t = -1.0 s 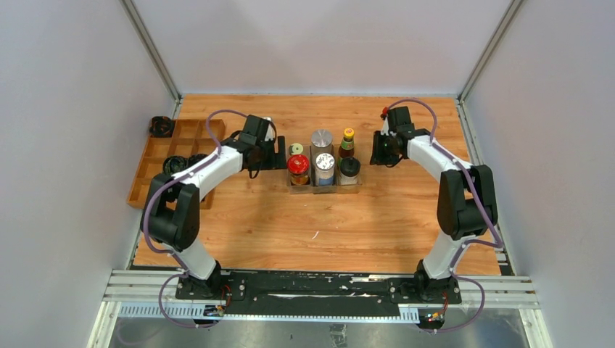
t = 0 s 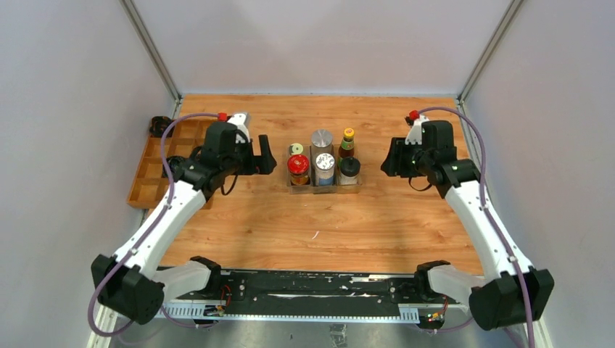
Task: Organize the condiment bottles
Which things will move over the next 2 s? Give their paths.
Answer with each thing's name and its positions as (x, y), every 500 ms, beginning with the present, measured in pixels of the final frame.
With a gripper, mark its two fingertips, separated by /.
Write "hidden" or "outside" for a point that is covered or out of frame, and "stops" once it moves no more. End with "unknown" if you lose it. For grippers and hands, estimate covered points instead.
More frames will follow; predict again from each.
robot's left gripper: (249, 162)/(275, 162) (242, 173)/(268, 174) (242, 176)/(268, 178) (242, 181)/(268, 182) (242, 181)/(268, 182)
robot's right gripper: (382, 167)/(394, 167) (387, 179)/(400, 178) stops

